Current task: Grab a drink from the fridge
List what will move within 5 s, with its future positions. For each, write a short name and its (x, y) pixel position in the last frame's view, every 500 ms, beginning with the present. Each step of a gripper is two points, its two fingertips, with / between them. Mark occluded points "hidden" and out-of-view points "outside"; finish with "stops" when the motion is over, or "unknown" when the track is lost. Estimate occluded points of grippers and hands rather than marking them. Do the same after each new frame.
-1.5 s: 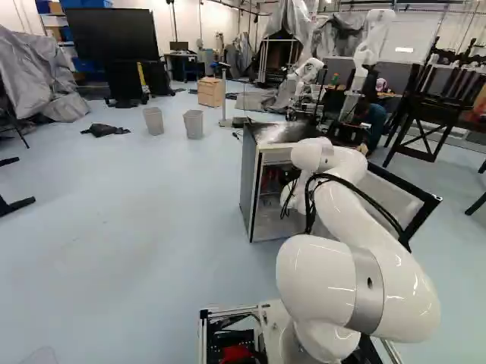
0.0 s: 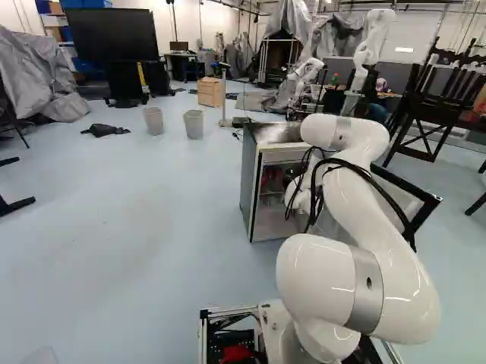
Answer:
red drink can: (289, 183) (290, 183) (290, 183) (290, 183) (291, 180) (292, 176) (293, 171) (294, 167) (296, 160) (296, 153) (296, 144)
robot's right gripper: (284, 178)/(292, 178) (285, 178)/(294, 179) (286, 179)/(295, 179) (286, 179)/(295, 179) (287, 175)/(297, 175) (288, 169)/(298, 169) (289, 164)/(299, 165) (290, 160)/(301, 160) (291, 153)/(302, 152) (292, 144)/(303, 144) (291, 135)/(302, 134)

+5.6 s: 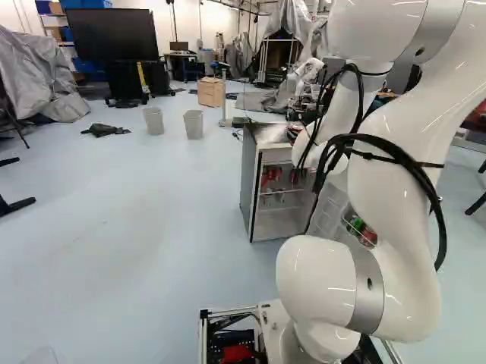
robot's right gripper: (289, 128)/(300, 128) (286, 127)/(297, 126) (284, 127)/(293, 126) (283, 126)/(292, 126) (280, 126)/(297, 126) (278, 130)/(303, 130) (285, 133)/(312, 134) (298, 130)/(327, 132) (314, 136)/(344, 140) (329, 143)/(361, 149) (343, 150)/(376, 158)

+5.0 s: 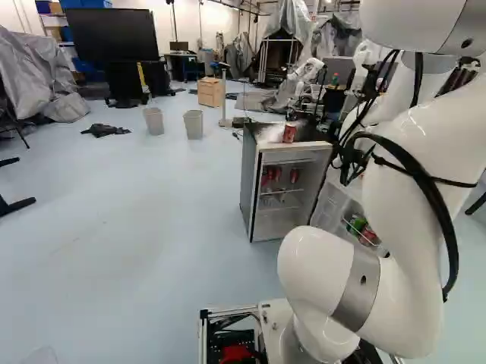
robot's right gripper: (343, 150)/(376, 158) (356, 148)/(391, 159) (370, 146)/(405, 160) (379, 148)/(412, 166) (382, 152)/(411, 173) (381, 156)/(409, 177) (379, 160)/(406, 181) (377, 164)/(403, 184) (376, 164)/(403, 185) (374, 165)/(401, 186) (373, 166)/(400, 187)

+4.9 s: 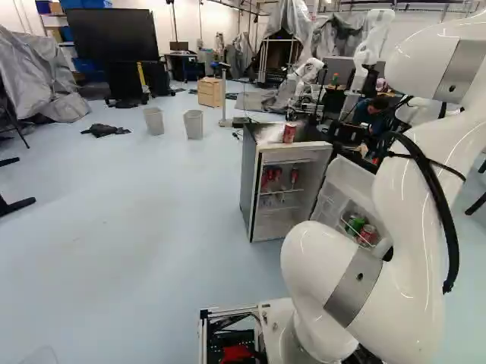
black mini fridge door: (363, 215) (361, 215) (358, 216) (351, 217) (345, 217) (342, 218) (340, 218) stops
robot's right gripper: (373, 166)/(400, 187) (371, 167)/(398, 189) (368, 169)/(396, 191) (364, 171)/(392, 193) (359, 172)/(387, 194) (355, 172)/(382, 195) (356, 170)/(384, 193) (359, 170)/(387, 192) (365, 171)/(393, 194) (362, 174)/(390, 198) (359, 181)/(386, 204)

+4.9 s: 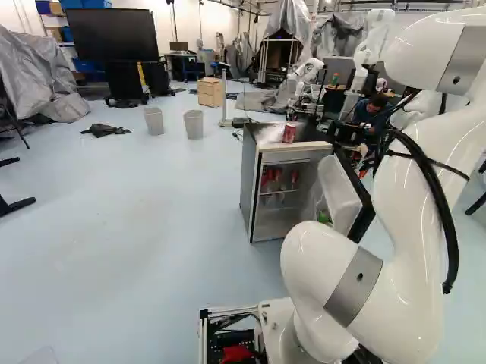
black mini fridge door: (338, 218) (338, 218) (330, 218) (317, 217) (308, 215) (302, 214) (297, 211) (295, 207) (293, 203) (292, 200) (292, 199)
robot's right gripper: (359, 180)/(387, 203) (356, 182)/(384, 205) (351, 182)/(378, 205) (345, 182)/(372, 205) (336, 181)/(363, 202) (326, 179)/(353, 199) (316, 176)/(343, 195) (305, 174)/(332, 191) (296, 172)/(322, 188) (289, 172)/(316, 187) (294, 181)/(325, 191)

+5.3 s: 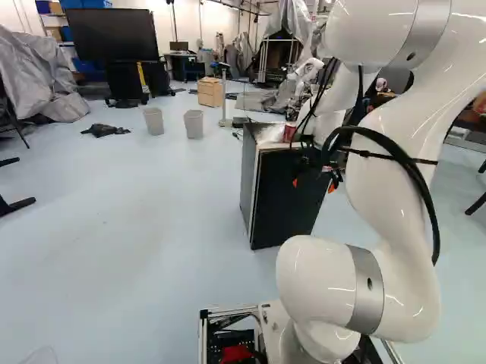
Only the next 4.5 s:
robot's right gripper: (296, 187)/(328, 192) (299, 187)/(328, 186) (295, 182)/(322, 179) (291, 181)/(318, 178) (286, 180)/(313, 176) (282, 178)/(308, 173) (279, 176)/(305, 172) (276, 174)/(302, 169) (274, 172)/(299, 168) (272, 171)/(297, 166)

